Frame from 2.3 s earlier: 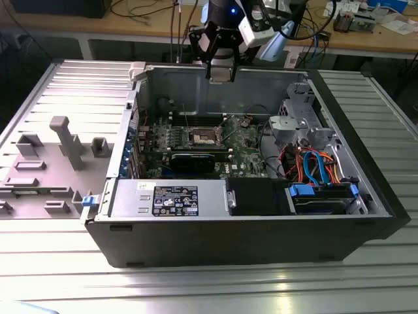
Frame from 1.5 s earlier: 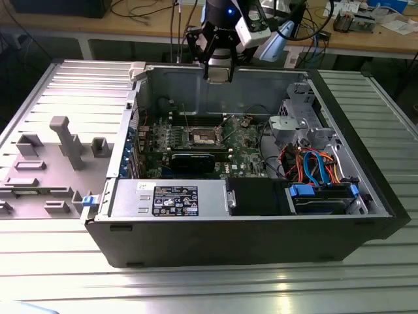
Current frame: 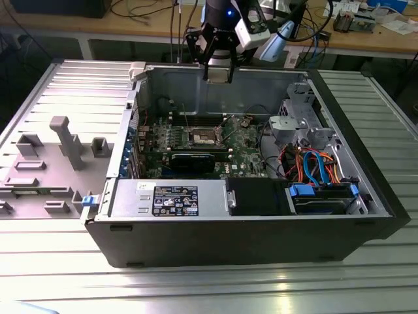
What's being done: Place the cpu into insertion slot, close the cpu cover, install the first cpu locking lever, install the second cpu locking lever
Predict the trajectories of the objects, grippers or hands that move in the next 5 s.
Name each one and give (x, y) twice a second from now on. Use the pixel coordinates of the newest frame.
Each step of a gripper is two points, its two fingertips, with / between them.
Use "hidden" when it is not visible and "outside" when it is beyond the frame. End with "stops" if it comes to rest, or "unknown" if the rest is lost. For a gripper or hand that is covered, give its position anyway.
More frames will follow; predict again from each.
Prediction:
silver CPU chip: (217, 76) (217, 76) (217, 77) (217, 77) (216, 78) (215, 79) (215, 81) (214, 83) stops
gripper: (227, 81)/(207, 79) (227, 81)/(207, 80) (227, 81)/(207, 80) (227, 82)/(206, 80) (225, 84)/(205, 83) (225, 85)/(205, 83) (225, 85)/(204, 84) (224, 87)/(204, 86) stops

